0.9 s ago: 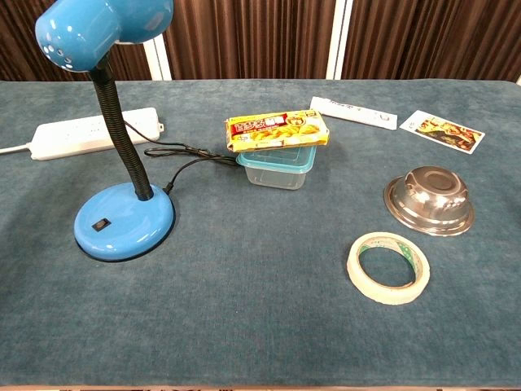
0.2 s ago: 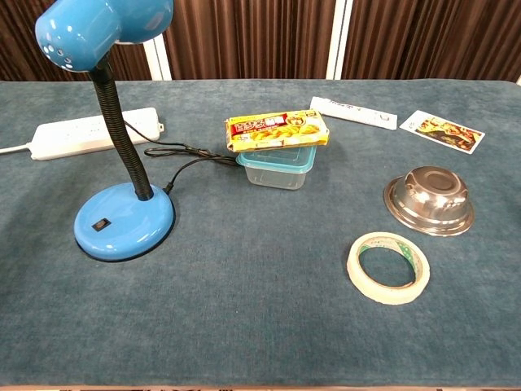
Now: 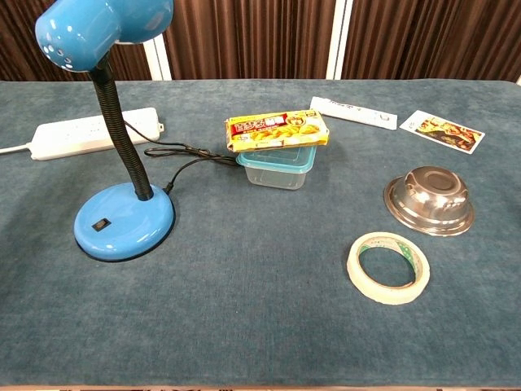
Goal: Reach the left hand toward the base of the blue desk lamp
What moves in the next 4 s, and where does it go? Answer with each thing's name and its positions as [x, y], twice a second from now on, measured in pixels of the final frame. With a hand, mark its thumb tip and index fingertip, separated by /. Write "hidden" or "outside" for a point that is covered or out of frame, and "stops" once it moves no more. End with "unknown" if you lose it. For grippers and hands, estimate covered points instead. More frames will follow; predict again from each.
left robot hand: outside outside [0, 194]/[33, 149] [35, 239]/[84, 208] [53, 250]/[105, 222] [56, 251]/[108, 222] [47, 236]/[97, 202] [31, 212]/[77, 171] outside

